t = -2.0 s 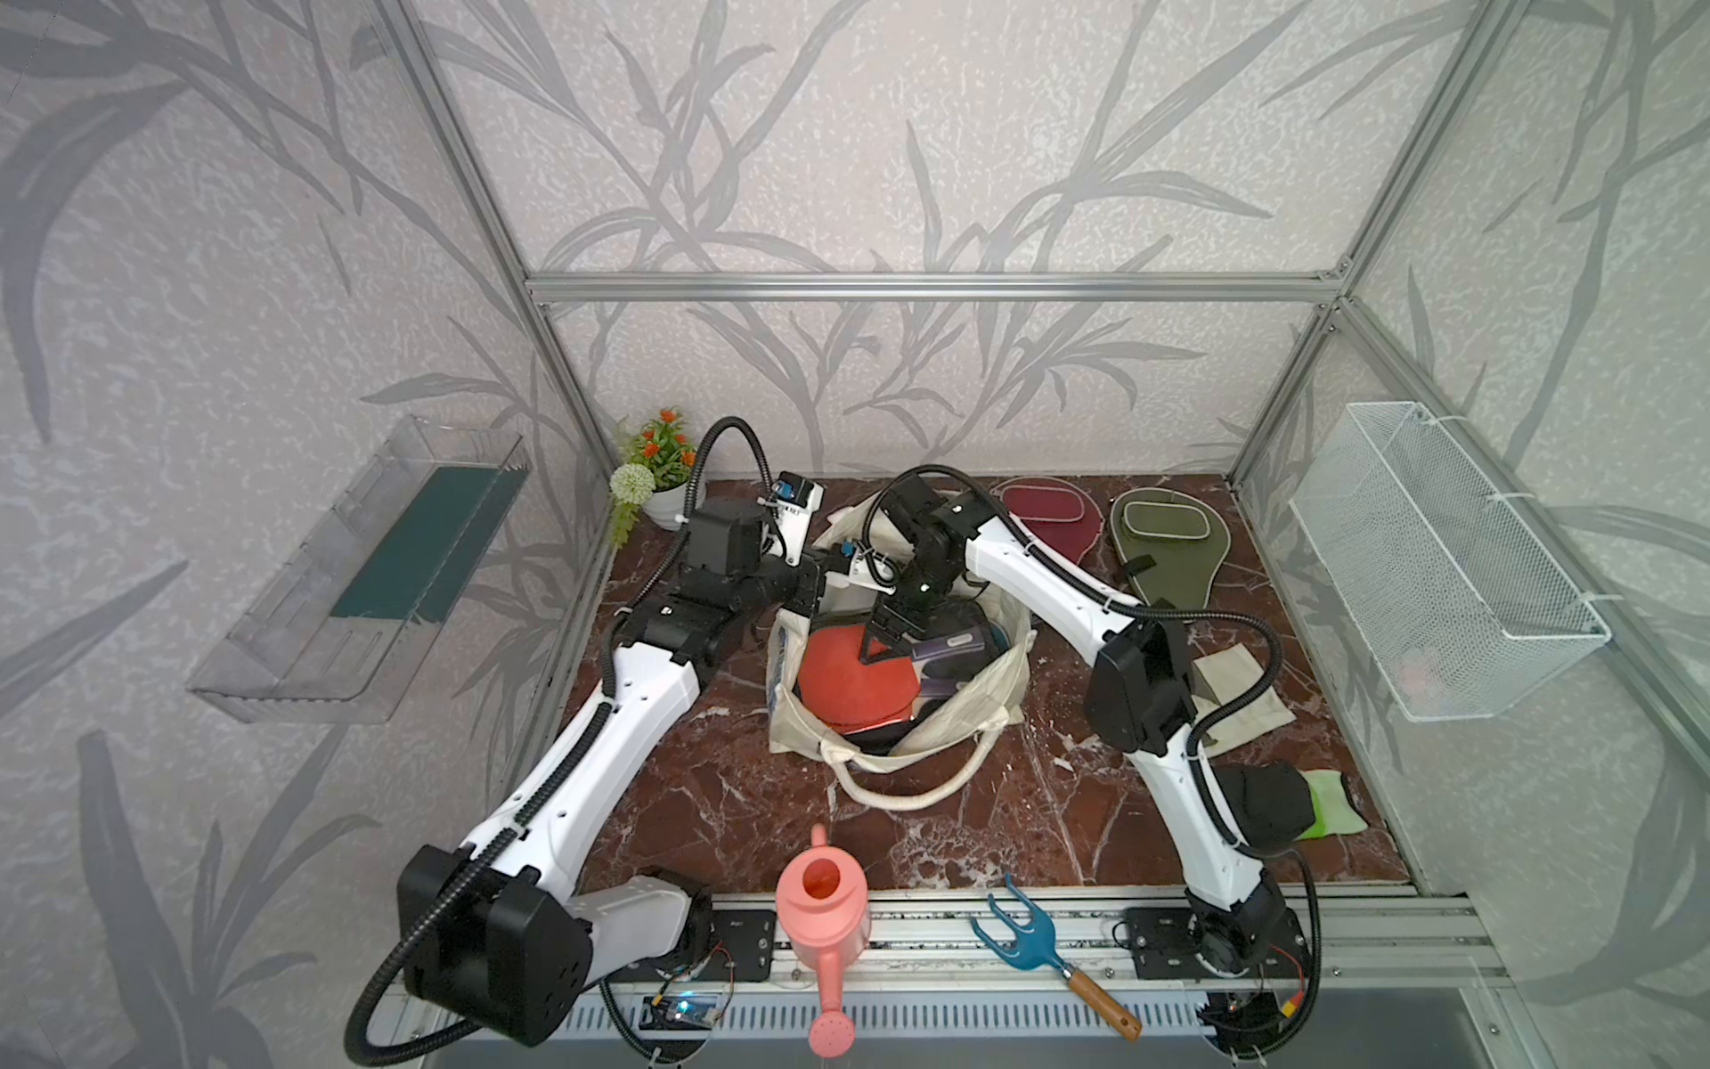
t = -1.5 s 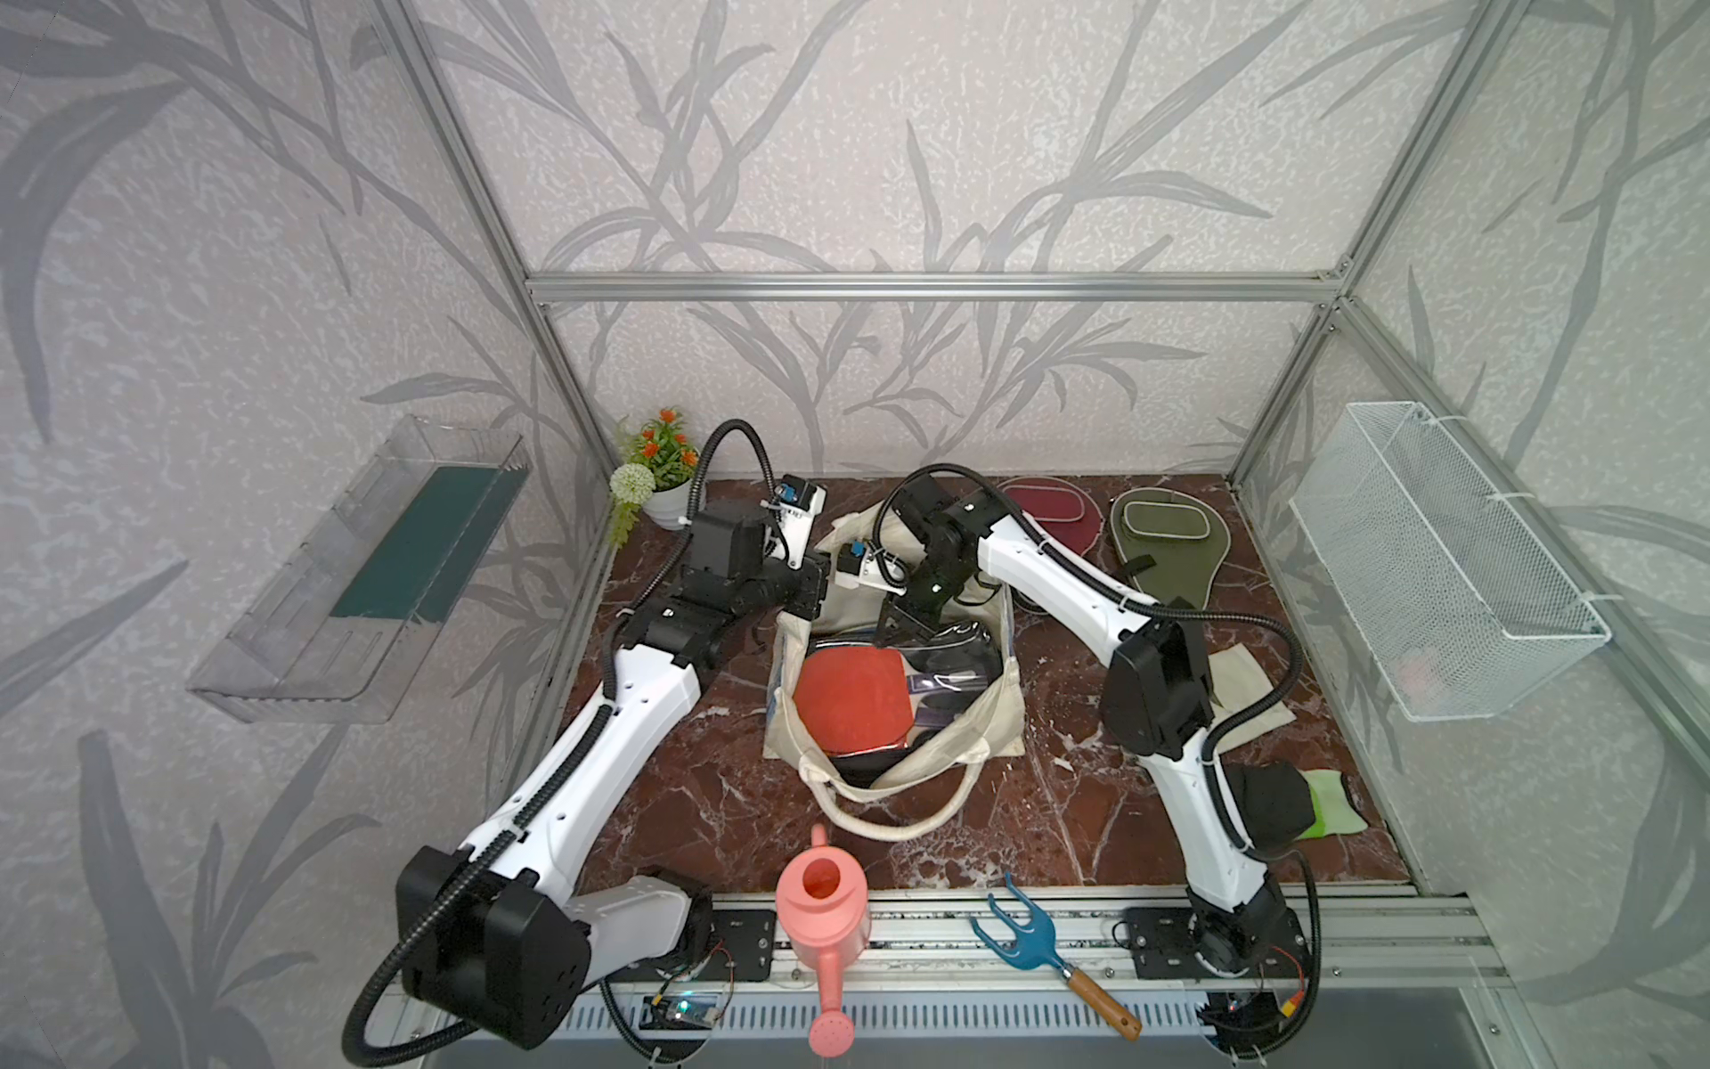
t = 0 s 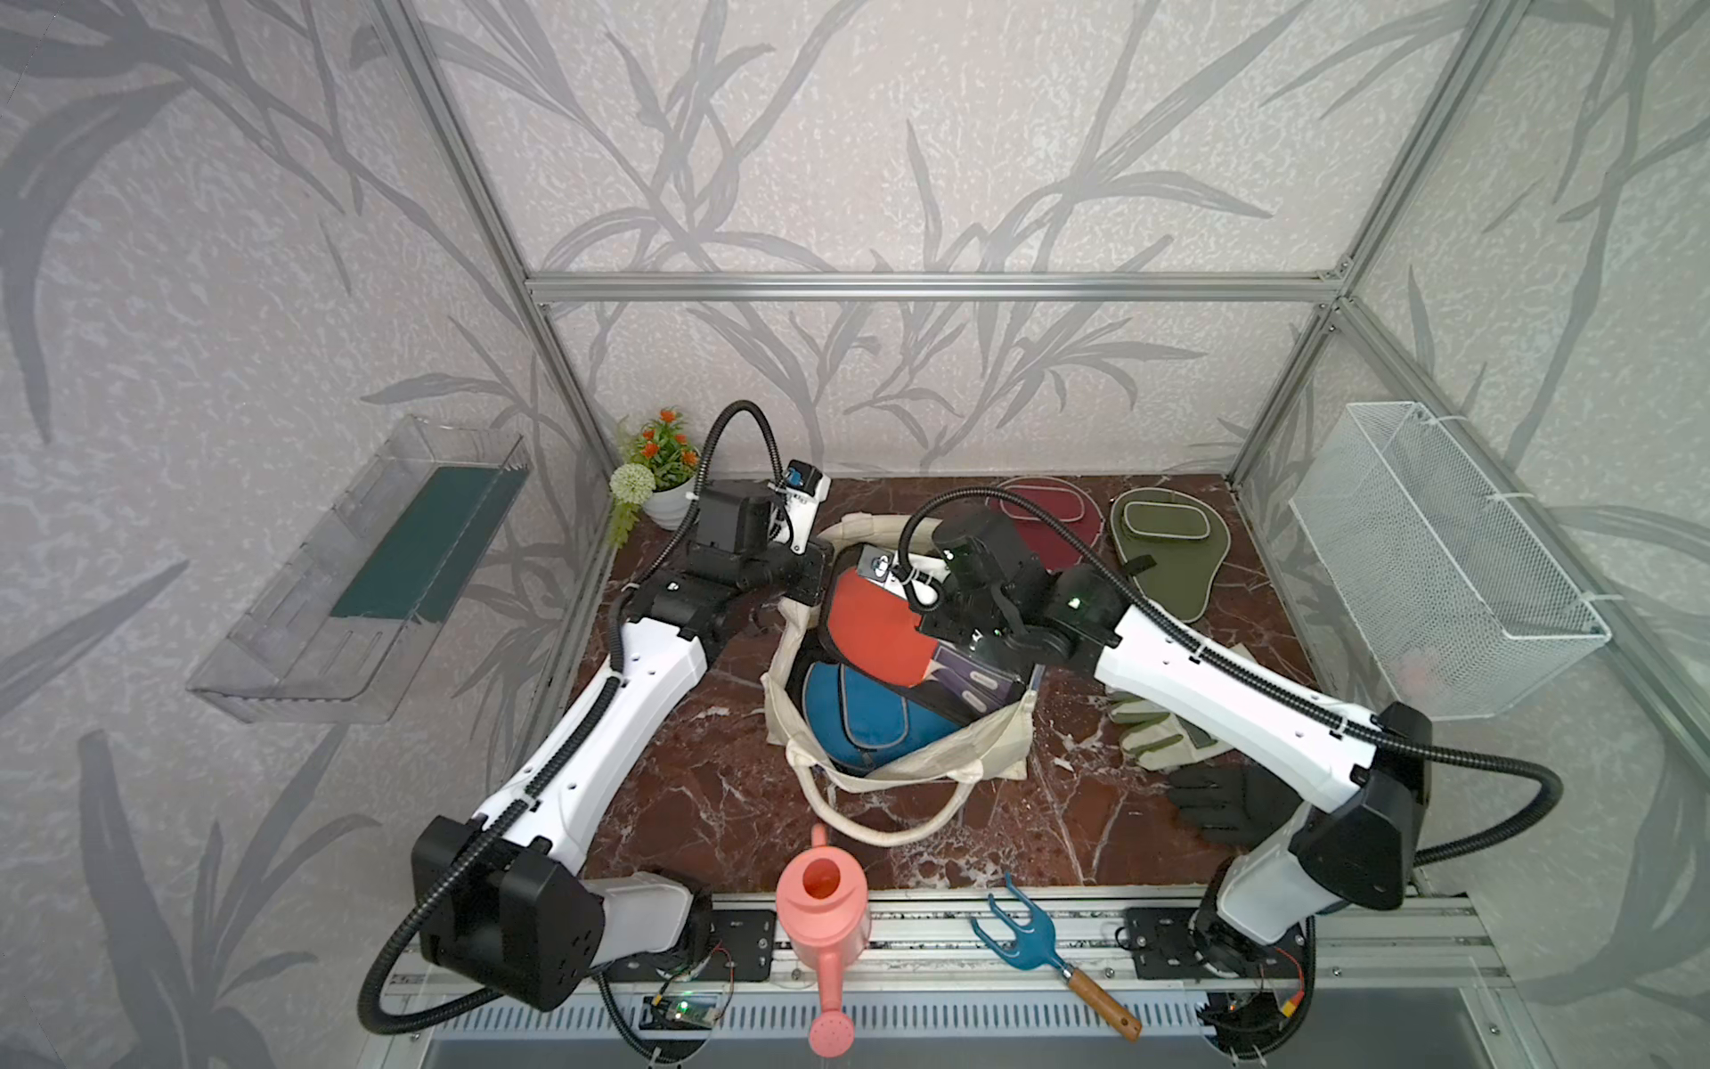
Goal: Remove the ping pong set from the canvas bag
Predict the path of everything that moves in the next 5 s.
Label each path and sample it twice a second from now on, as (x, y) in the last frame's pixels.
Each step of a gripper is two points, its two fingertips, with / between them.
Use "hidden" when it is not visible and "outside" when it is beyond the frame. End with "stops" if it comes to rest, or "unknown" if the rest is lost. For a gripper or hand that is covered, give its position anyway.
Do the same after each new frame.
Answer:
clear case with red paddles: (919, 636) (927, 631) (927, 633) (918, 653) (933, 624) (967, 543) (951, 478) (912, 470) (897, 447) (798, 383) (762, 429)
robot's left gripper: (828, 548)/(830, 549) (829, 548)/(832, 549) (832, 549)/(834, 550) (831, 549)/(834, 550) (829, 551)/(831, 552) (813, 544)/(827, 549) (795, 485)/(859, 505) (846, 479)/(892, 491) (871, 459)/(876, 461) (763, 353)/(771, 352) (749, 437)/(758, 435)
robot's right gripper: (913, 585)/(920, 566) (927, 607)/(953, 554) (918, 641)/(948, 582) (916, 631)/(919, 626) (933, 613)/(936, 607) (997, 521)/(1002, 516) (988, 456)/(993, 454) (954, 450)/(956, 451) (949, 440)/(950, 440) (999, 462)/(1026, 453) (1052, 539)/(1104, 520)

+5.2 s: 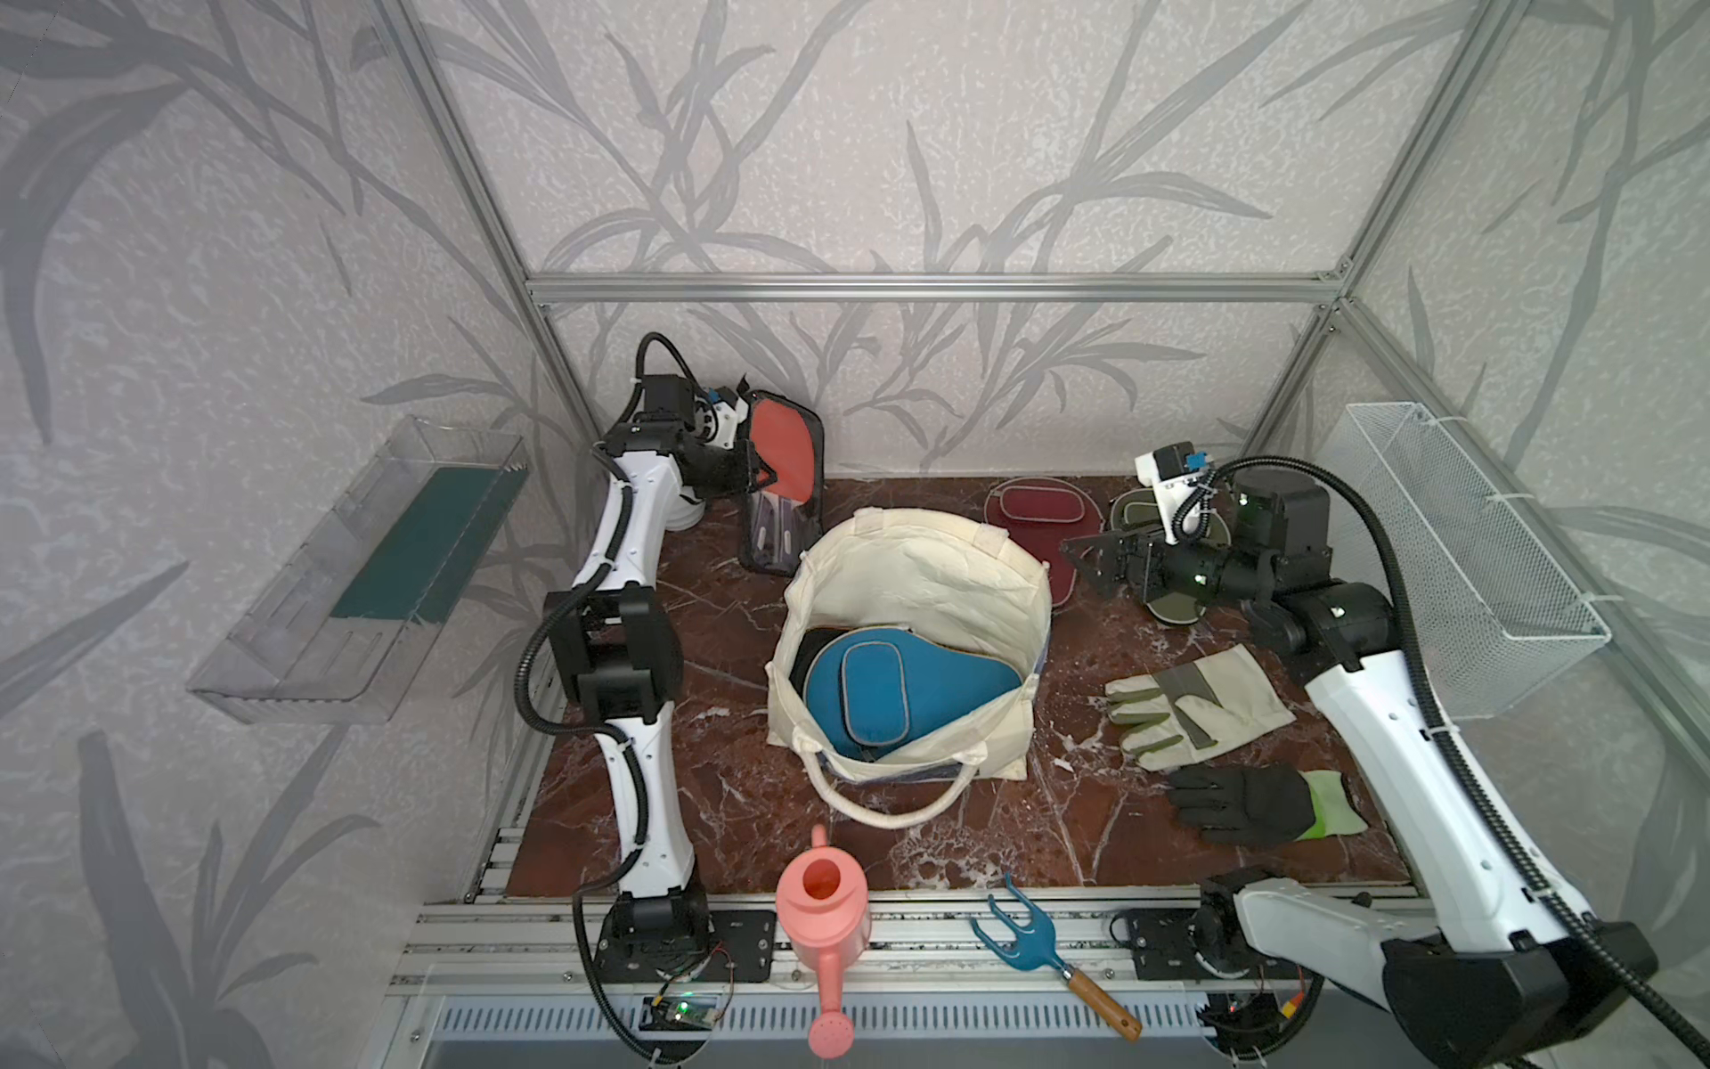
clear case with red paddles: (780, 481) (879, 497) (896, 507) (924, 510) (937, 513) (934, 522) stops
robot's left gripper: (768, 475)/(776, 474) (858, 507)/(866, 506) (887, 523)/(895, 521) (916, 527)/(923, 524) (929, 528)/(936, 525) (911, 546)/(935, 538) (908, 547)/(942, 541) (917, 551)/(957, 547) (884, 538)/(934, 545) (858, 440)/(917, 456) (797, 525)/(863, 547)
robot's right gripper: (1063, 546)/(1116, 530) (1063, 560)/(1113, 548) (1068, 559)/(1116, 550) (1072, 562)/(1119, 555) (1074, 563)/(1120, 556) (1076, 563)/(1123, 557) (1078, 562)/(1124, 556) (1077, 563)/(1123, 557) (1078, 563)/(1124, 557) (1070, 561)/(1118, 547) (974, 580)/(1022, 542)

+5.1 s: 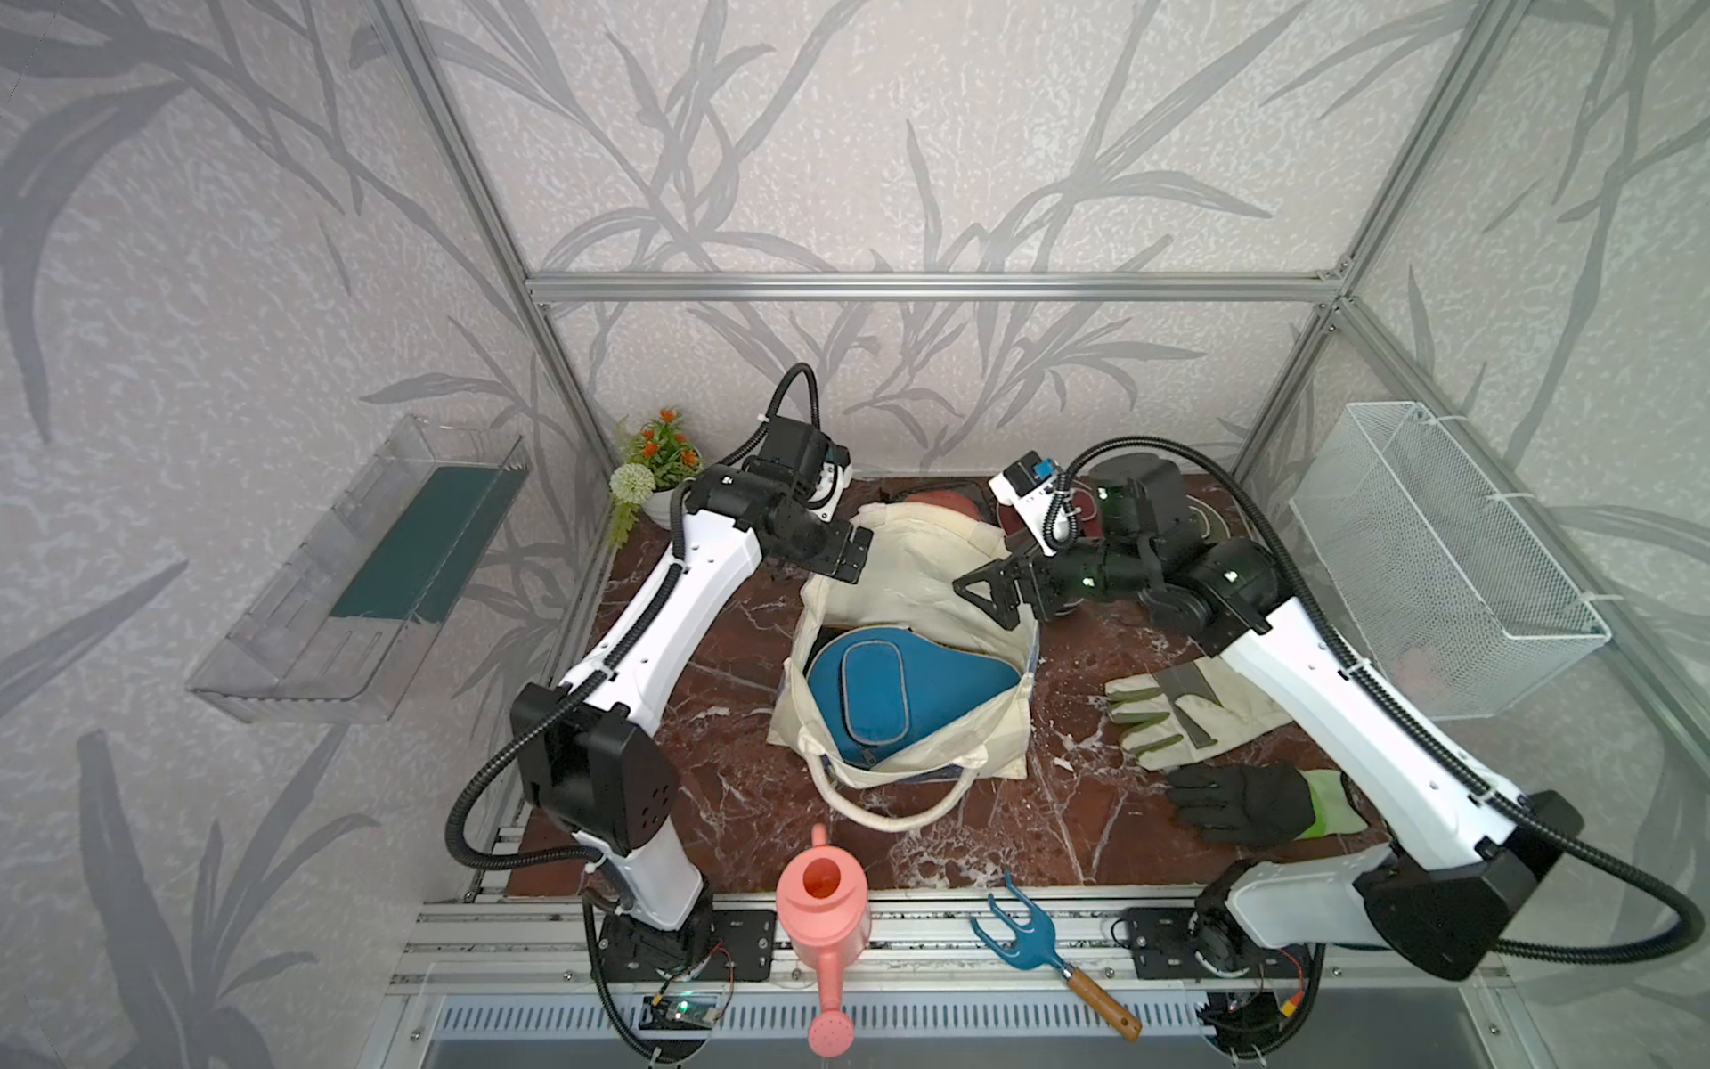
cream canvas bag: (911, 655) (911, 655) (911, 690) (909, 683) (907, 676) (909, 668) (926, 653) (941, 636) stops
blue paddle case: (900, 690) (900, 690) (906, 708) (902, 707) (898, 706) (903, 695) (939, 639) (965, 578) (967, 539) (964, 534) (960, 551)
black ping pong set with red band: (895, 692) (895, 692) (900, 711) hidden hidden hidden (907, 687) (915, 665) stops
robot's left gripper: (799, 541)/(863, 561) (839, 542)/(841, 543) (822, 552)/(824, 553) (835, 554)/(838, 555) (850, 560)/(852, 561) (851, 553)/(853, 554) (857, 534)/(859, 534) (800, 464)/(867, 483) (867, 505)/(899, 523) (891, 526)/(896, 532) (897, 524)/(900, 530)
robot's right gripper: (956, 586)/(1005, 546) (892, 648)/(932, 591) (886, 692)/(926, 635) (901, 684)/(941, 635) (898, 693)/(928, 662) (924, 670)/(926, 667) (958, 606)/(961, 602) (1006, 549)/(1010, 546) (1005, 519)/(1008, 516) (1005, 531)/(1019, 507) (997, 581)/(1002, 537)

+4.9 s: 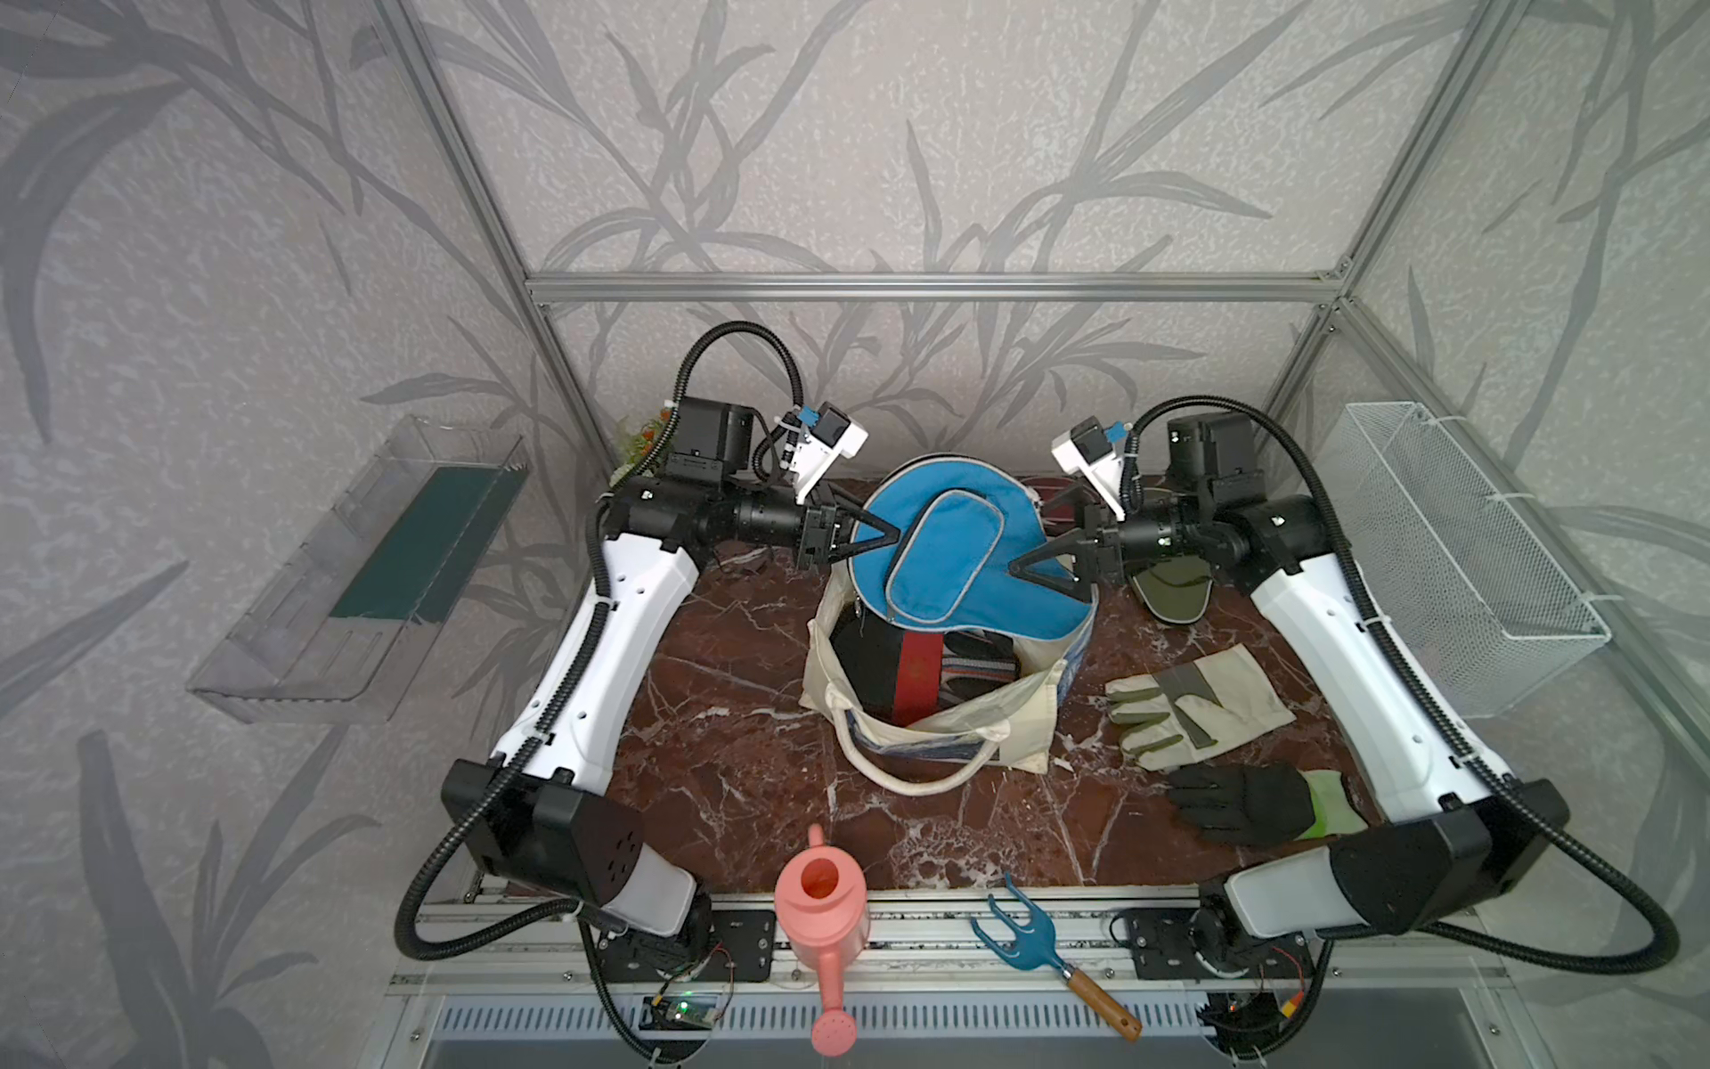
blue paddle case: (959, 551) (962, 553) (975, 478) (906, 484) (852, 464) (743, 440) (756, 519) (779, 538) (812, 527) (822, 534) (833, 534)
robot's left gripper: (894, 526)/(897, 533) (895, 521)/(898, 530) (801, 468)/(854, 501) (843, 472)/(892, 489) (861, 453)/(868, 457) (690, 390)/(708, 391) (732, 492)/(744, 490) (754, 502)/(764, 499) (792, 491)/(802, 488) (792, 508)/(817, 503) (803, 511)/(835, 508)
robot's right gripper: (1010, 567)/(1017, 523) (987, 569)/(988, 563) (994, 497)/(999, 494) (929, 502)/(932, 499) (925, 492)/(927, 488) (950, 541)/(984, 507) (964, 565)/(1003, 530) (957, 574)/(1001, 549) (959, 568)/(1009, 545) stops

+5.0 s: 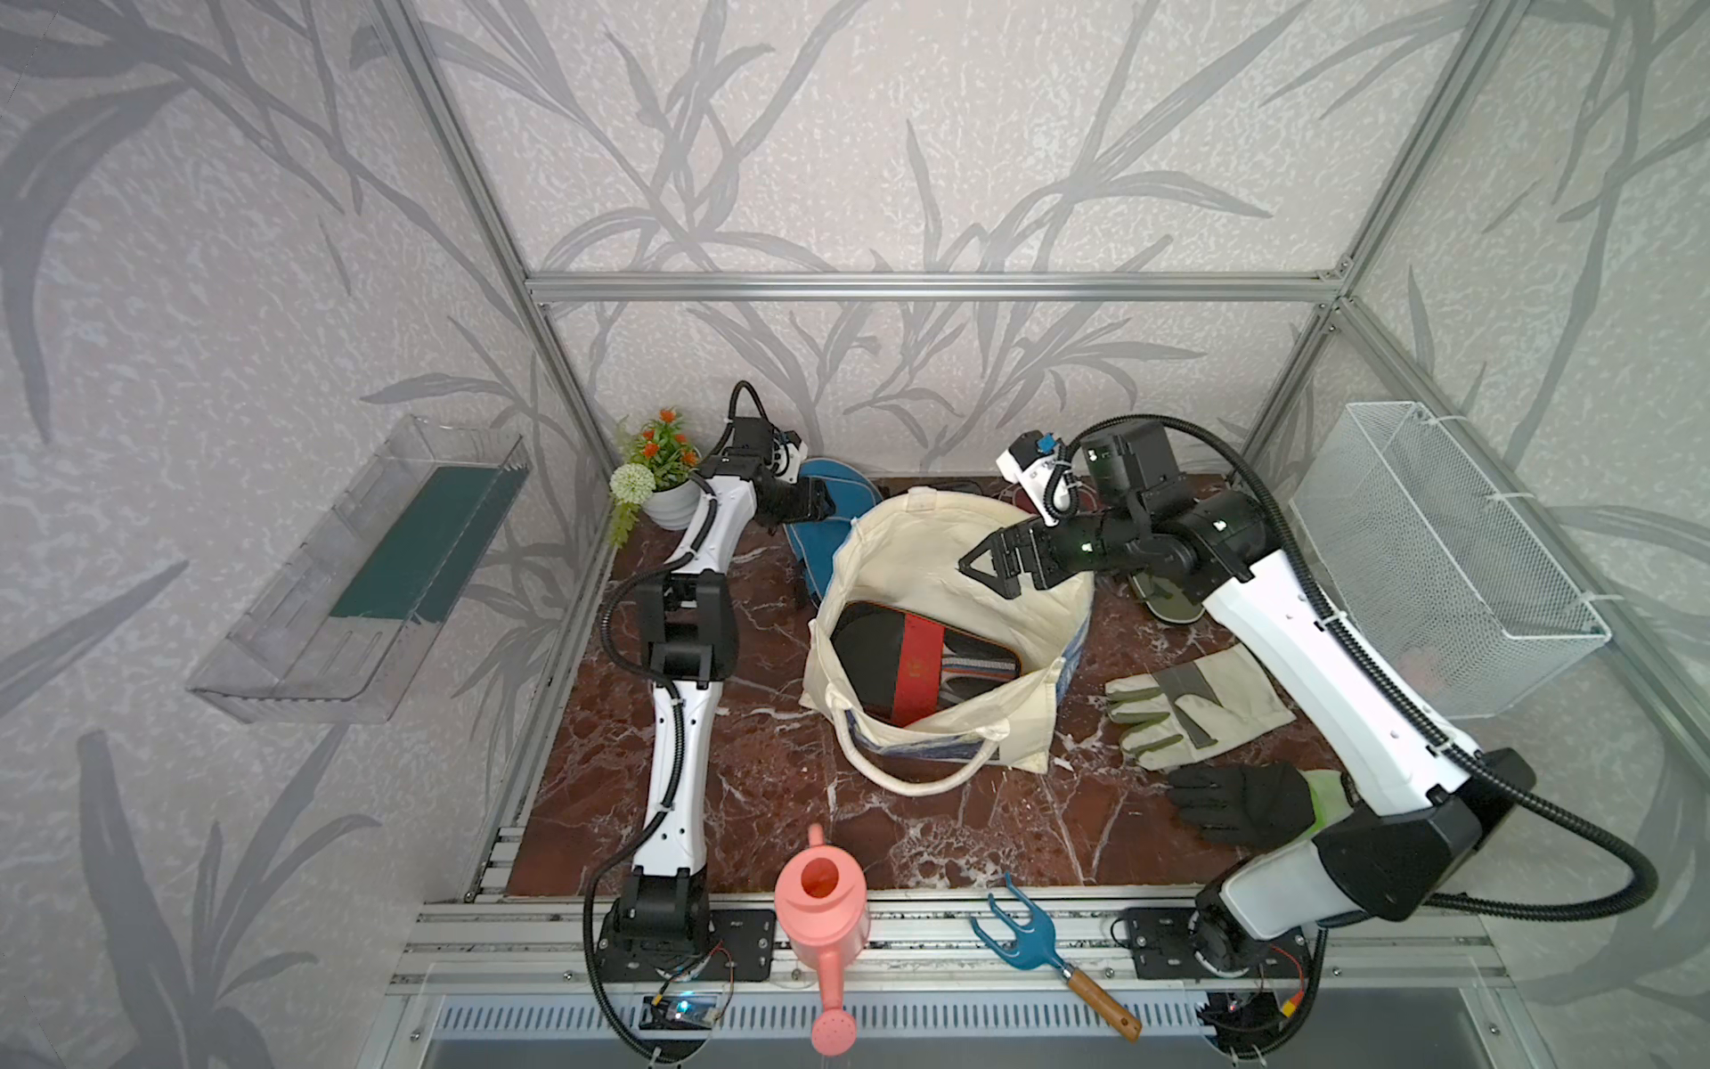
cream canvas bag: (946, 636) (946, 636) (946, 636) (946, 636) (946, 637) (944, 656) (943, 667) (944, 662) (947, 660) (955, 673) (964, 673)
black ping pong set with red band: (922, 663) (922, 663) (922, 663) (922, 663) (922, 663) (920, 673) (921, 678) (927, 678) (928, 688) (938, 692) (966, 670)
robot's left gripper: (803, 512)/(836, 508) (779, 512)/(825, 513) (767, 487)/(817, 493) (815, 457)/(875, 480) (835, 533)/(877, 548) (867, 550)/(870, 551) (872, 561)/(874, 561) (893, 570)/(895, 571) (907, 578)/(909, 579) (902, 577)/(904, 578) (894, 562)/(895, 563)
robot's right gripper: (961, 567)/(1013, 543) (964, 576)/(1016, 551) (975, 588)/(1025, 558) (962, 600)/(1009, 562) (964, 625)/(1008, 584) (922, 677)/(959, 615) (939, 685)/(983, 635) (935, 670)/(977, 636) (940, 676)/(960, 662) (969, 662)/(972, 660) (998, 633)/(1000, 630)

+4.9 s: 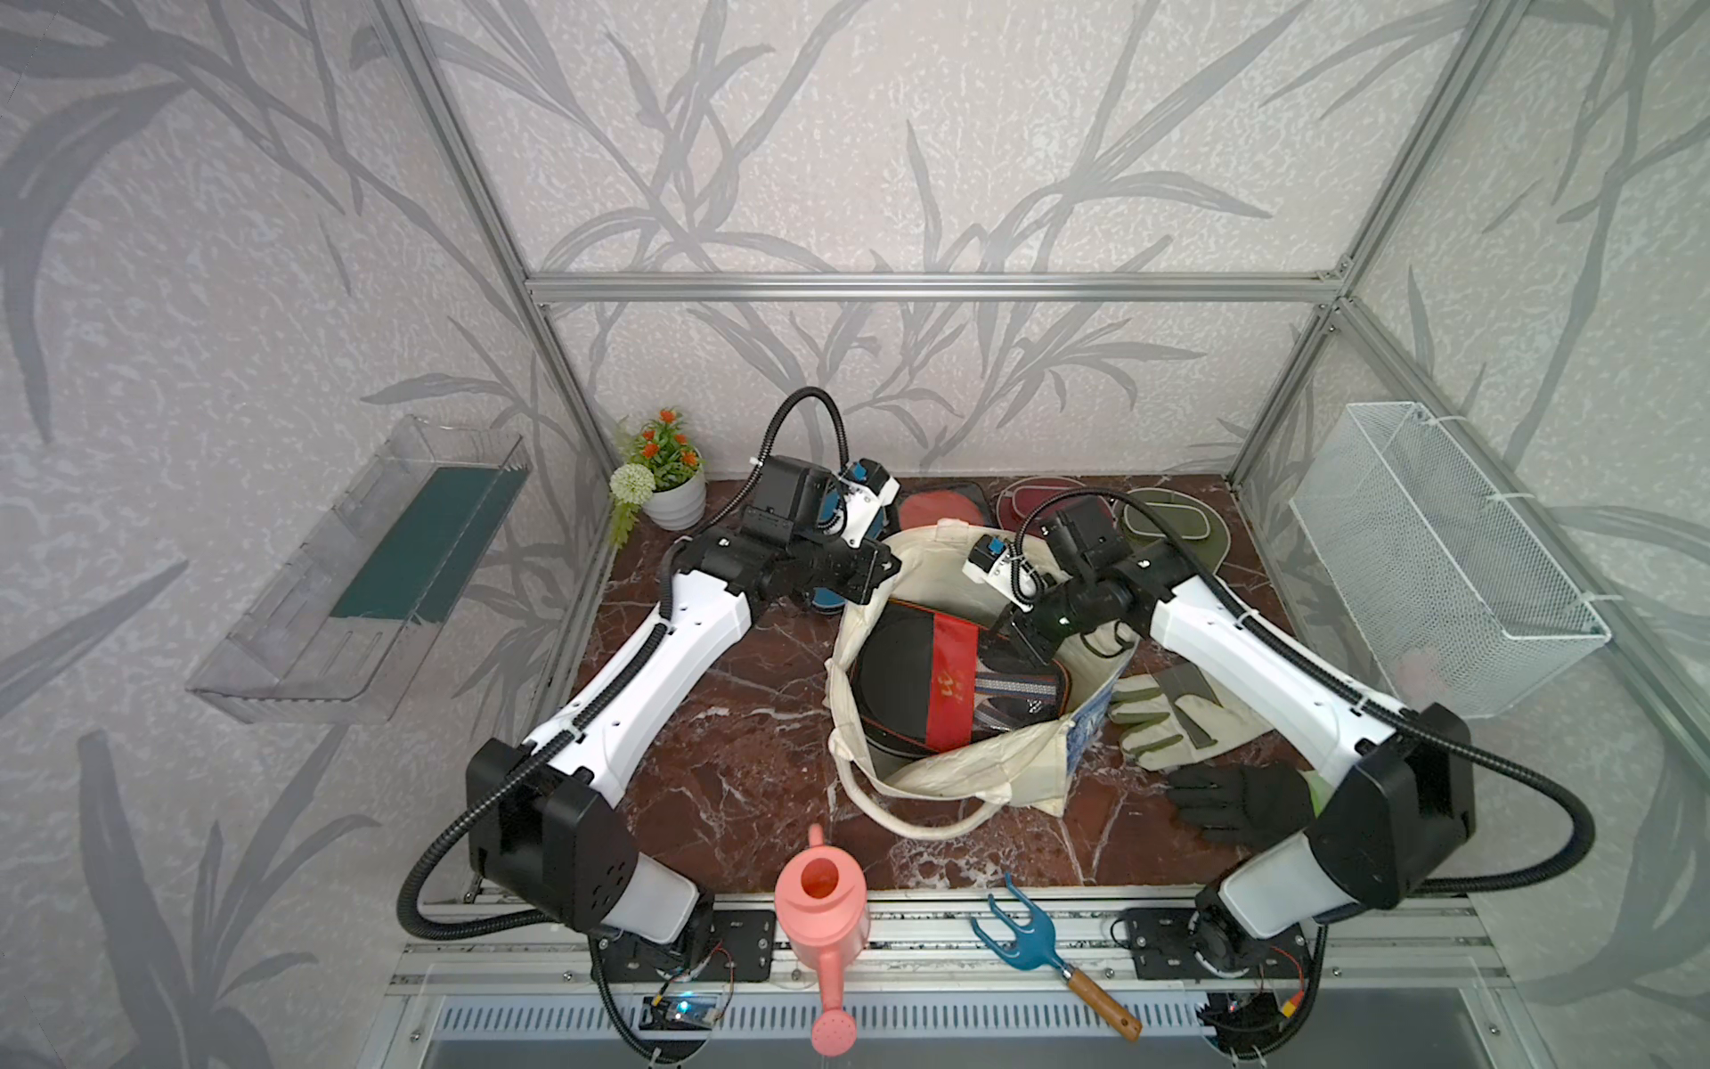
black ping pong set with red band: (957, 679) (991, 644) (986, 655) (988, 656) (990, 657) (991, 653) (997, 628) (989, 604) (986, 607) (980, 609) (978, 619)
robot's left gripper: (895, 564)/(897, 564) (895, 561)/(897, 562) (896, 564)/(898, 565) (897, 566)/(899, 566) (897, 567)/(899, 568) (869, 550)/(893, 559) (844, 500)/(897, 538) (889, 528)/(920, 573) (907, 543)/(921, 573) (913, 562)/(917, 572) (918, 570)/(922, 580)
robot's right gripper: (988, 641)/(991, 638) (1015, 611)/(1017, 606) (1006, 626)/(1008, 621) (994, 656)/(1004, 632) (992, 635)/(994, 631) (1002, 630)/(1004, 626) (1012, 597)/(1014, 592) (1017, 565)/(1019, 560) (1016, 561)/(1017, 556) (1011, 573)/(1025, 525) (977, 581)/(989, 512)

